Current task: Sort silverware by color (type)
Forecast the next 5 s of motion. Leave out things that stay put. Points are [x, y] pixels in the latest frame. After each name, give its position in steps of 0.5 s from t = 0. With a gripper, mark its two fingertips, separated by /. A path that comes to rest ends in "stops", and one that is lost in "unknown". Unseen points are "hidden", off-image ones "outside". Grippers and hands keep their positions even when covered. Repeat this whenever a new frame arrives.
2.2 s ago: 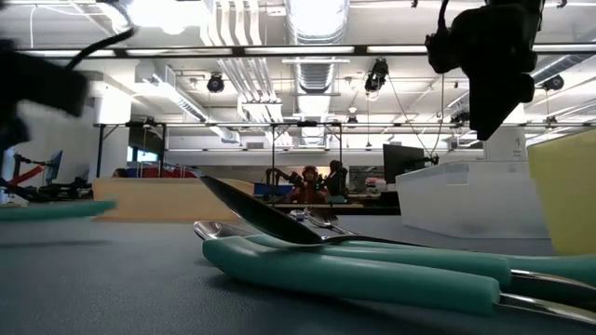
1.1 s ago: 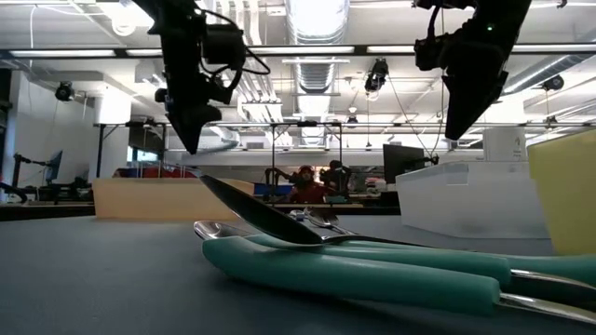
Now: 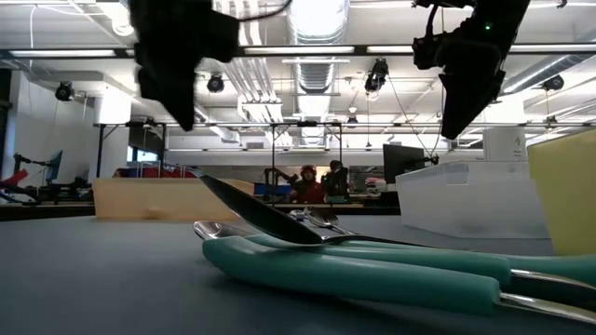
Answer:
gray-handled spoon: hidden hidden hidden hidden hidden [87, 165] [240, 114] [303, 102] [340, 92] [345, 90] [343, 86]
robot's left gripper: [189, 129]/[191, 126] outside outside outside outside [92, 159]/[92, 158] [281, 106]/[283, 104] [317, 100]/[320, 98] [336, 80]/[338, 77] [338, 76]/[340, 74] [340, 75]/[344, 69]
robot's right gripper: [446, 135]/[450, 136] [446, 135]/[449, 136] [445, 134]/[449, 136] [440, 133]/[445, 135] [440, 133]/[444, 135] [414, 121]/[421, 126] [381, 101]/[393, 112] [349, 75]/[364, 94] [333, 82]/[347, 100] [335, 93]/[342, 101] [334, 89]/[334, 89]

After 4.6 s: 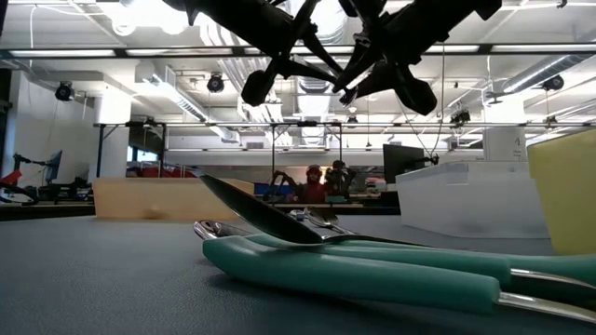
gray-handled spoon: [346, 90] [351, 84] [411, 84] [530, 114] [554, 137] hidden hidden hidden hidden hidden hidden
robot's left gripper: [338, 76]/[340, 73] [342, 73]/[346, 67] [342, 73]/[346, 67] [341, 75]/[345, 69] [324, 99]/[328, 93] [311, 104]/[315, 97] [181, 95]/[183, 83] outside outside outside outside
robot's right gripper: [336, 94]/[340, 99] [337, 88]/[337, 88] [398, 88]/[398, 88] [532, 126]/[532, 126] [546, 153]/[546, 153] [551, 150]/[549, 154] [551, 150]/[546, 154] [547, 150]/[537, 154] [530, 148]/[527, 153] [504, 143]/[506, 150] [501, 142]/[503, 150]

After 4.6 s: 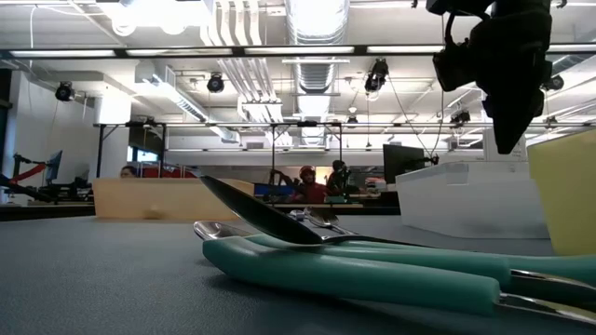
teal-handled spoon: hidden hidden hidden hidden hidden [61, 190] [173, 168] [189, 166] [163, 196] [154, 213] [154, 213]
robot's left gripper: outside outside outside outside outside [93, 200]/[93, 200] [230, 175]/[230, 175] [203, 162]/[203, 162] [196, 171]/[197, 172] [234, 143]/[235, 134] [185, 135]/[184, 122]
robot's right gripper: [503, 143]/[504, 150] [501, 142]/[502, 149] [497, 141]/[498, 149] [493, 142]/[494, 149] [494, 142]/[494, 149] [494, 143]/[491, 149] [473, 148]/[472, 152] [454, 149]/[458, 151] [448, 150]/[454, 152] [445, 150]/[456, 153] [418, 121]/[422, 131]

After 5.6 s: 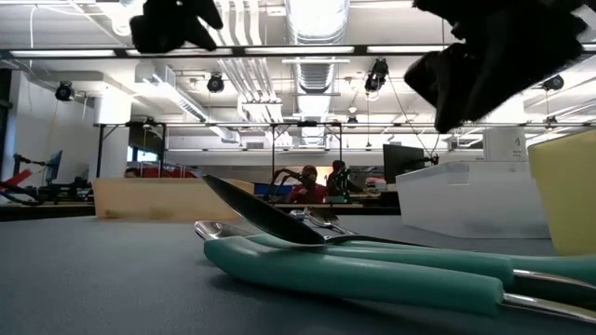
all-metal spoon: [321, 229] [322, 229] [323, 229] [329, 204] [354, 82] hidden hidden hidden hidden hidden hidden
teal-handled utensil: [410, 285] [410, 285] [410, 285] [410, 285] [410, 285] [410, 285] [410, 285] [410, 285] [408, 285] [398, 288] [388, 291]
teal-handled utensil: [433, 264] [431, 264] [430, 264] [428, 263] [425, 264] [425, 264] [425, 264] [425, 264] [424, 264] [420, 265] [416, 266]
robot's left gripper: [215, 50]/[220, 33] [197, 22]/[202, 2] [180, 21]/[183, 0] [175, 13]/outside outside [169, 7]/outside [179, 16]/outside [180, 15]/outside [168, 17]/[170, 0] [152, 12]/outside [143, 9]/outside
robot's right gripper: [465, 119]/[441, 129] [444, 184]/[413, 187] [435, 261]/[400, 255] [410, 255]/[408, 254] [400, 114]/[399, 114] outside outside [494, 118]/[494, 123] [393, 148]/[399, 165] [393, 244]/[401, 259] [386, 268]/[390, 270]

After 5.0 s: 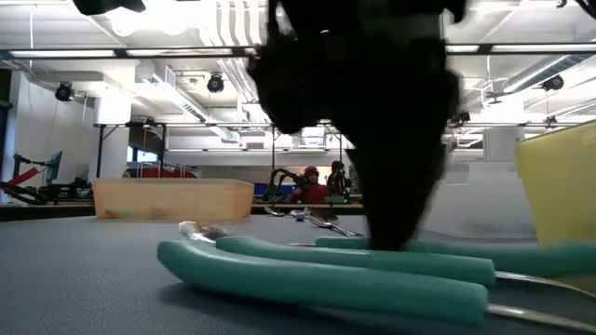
teal-handled fork: [391, 248] [382, 246] [369, 219] [341, 103] [302, 51] [278, 44] [274, 38] [272, 25] [265, 19] [235, 43] [199, 86]
robot's left gripper: [143, 9]/outside [143, 10]/outside [155, 16]/[155, 2] [161, 58]/[167, 47] [227, 38]/[241, 21] [243, 40]/[266, 26] [248, 44]/[270, 32] [255, 13]/outside outside outside [198, 81]/[199, 81]
robot's right gripper: [386, 268]/[390, 270] [374, 270]/[377, 271] [366, 227]/[367, 229] [336, 99]/[336, 102] [308, 53]/[309, 54] [280, 49]/[282, 51] [272, 45]/[273, 47] [265, 15]/[267, 17] [268, 4]/[269, 7] [291, 7]/[298, 22] [339, 48]/[347, 59]

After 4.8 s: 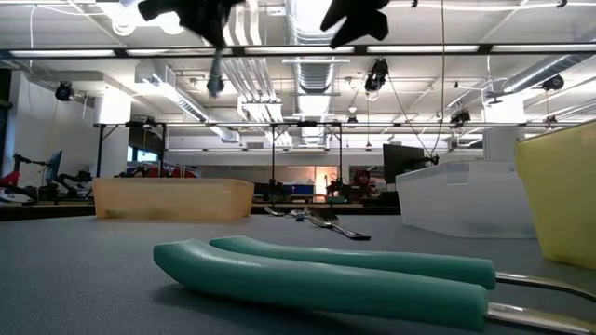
teal-handled fork: [217, 58] [172, 128] [168, 197] [168, 211] stops
all-metal fork: [336, 227] [336, 227] [336, 227] [336, 227] [336, 227] [336, 227] [336, 227] [341, 227] [349, 227] stops
robot's left gripper: [223, 47]/[224, 47] [180, 124]/[181, 124] [176, 150]/[179, 154] [264, 118]/[270, 107] [195, 105]/[203, 95] [196, 5]/outside outside outside stops
robot's right gripper: [325, 32]/[333, 47] [343, 54]/[351, 62] [351, 58]/[360, 66] [381, 70]/[390, 80] [349, 109]/[370, 122] [332, 157]/[359, 167] [322, 216]/[352, 218] [346, 229]/[356, 228] [348, 232]/[359, 231] [348, 220]/[359, 219] [355, 238]/[364, 236]

